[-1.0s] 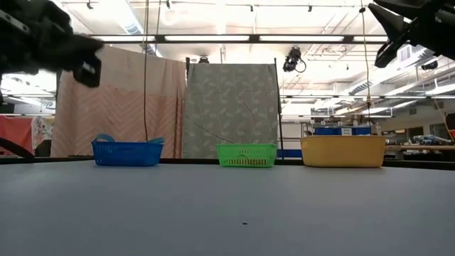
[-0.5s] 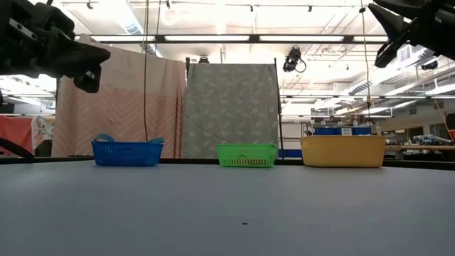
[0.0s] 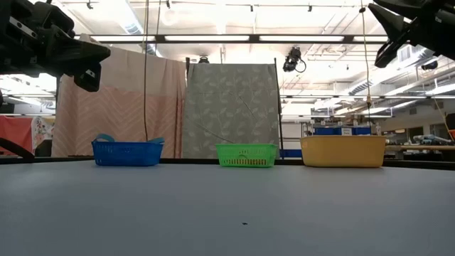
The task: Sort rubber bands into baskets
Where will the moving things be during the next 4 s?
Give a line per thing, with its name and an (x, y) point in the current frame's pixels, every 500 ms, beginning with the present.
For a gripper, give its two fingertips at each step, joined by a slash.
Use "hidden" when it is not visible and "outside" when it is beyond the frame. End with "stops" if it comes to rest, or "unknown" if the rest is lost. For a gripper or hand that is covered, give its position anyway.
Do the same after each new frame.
robot's right gripper: (371, 1)/(366, 8) (381, 17)/(375, 20) (355, 66)/(353, 68) stops

